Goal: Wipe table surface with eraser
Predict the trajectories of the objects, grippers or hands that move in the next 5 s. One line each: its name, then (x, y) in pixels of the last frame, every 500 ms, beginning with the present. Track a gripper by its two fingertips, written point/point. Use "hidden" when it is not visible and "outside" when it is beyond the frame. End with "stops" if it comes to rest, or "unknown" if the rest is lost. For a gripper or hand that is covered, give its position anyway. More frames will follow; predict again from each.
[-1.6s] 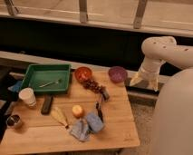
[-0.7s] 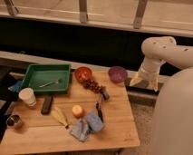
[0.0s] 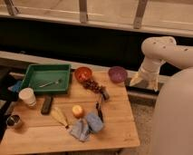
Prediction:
robot's right gripper: (134, 86)/(157, 90) (134, 85)/(157, 90) (128, 78)/(150, 83) (106, 74)/(128, 76) (85, 80)/(108, 79) (84, 83)/(107, 81) (65, 90)/(88, 87) (49, 93)/(72, 90) (42, 96)/(64, 92) (41, 97)/(64, 92) (34, 99)/(56, 94)

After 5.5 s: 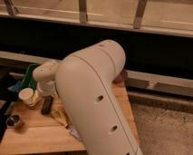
dark rectangular eraser: (47, 105) (47, 105) (47, 105) (47, 105) (47, 105) (47, 105) (47, 105) (46, 106) (45, 107) (47, 108) (48, 109)
robot's right gripper: (37, 100)/(57, 96) (40, 100)/(60, 96) (38, 99)/(58, 95) (38, 98)/(58, 95) (40, 100)/(59, 97) (40, 102)/(59, 98) (41, 102)/(57, 99) (46, 101)/(51, 100) (47, 102)/(48, 101) (48, 100)/(49, 100) (50, 101)/(52, 101)

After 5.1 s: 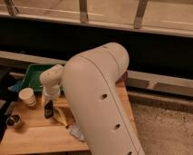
dark rectangular eraser: (49, 109) (47, 108) (40, 109) (37, 111) (37, 112) (37, 112) (39, 116) (44, 112) (43, 106) stops
robot's right gripper: (52, 102)/(53, 102) (51, 102)/(52, 101) (41, 102)/(43, 102) (42, 107)/(44, 107) (45, 105)/(46, 105) (40, 105)/(41, 105) (40, 110)/(41, 110) (53, 106)/(54, 106) (49, 99)/(50, 99) (39, 104)/(40, 104) (47, 106)/(48, 106)

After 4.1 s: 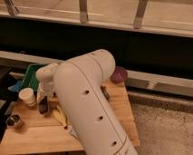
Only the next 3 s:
dark rectangular eraser: (43, 105) (44, 105) (44, 106) (43, 107) (41, 114) (46, 113) (42, 109)
robot's right gripper: (47, 99)/(48, 99) (39, 105)/(40, 105) (48, 105)/(49, 105) (45, 100)/(47, 99) (41, 107)/(43, 107) (51, 108)/(52, 107) (46, 101)/(47, 101)

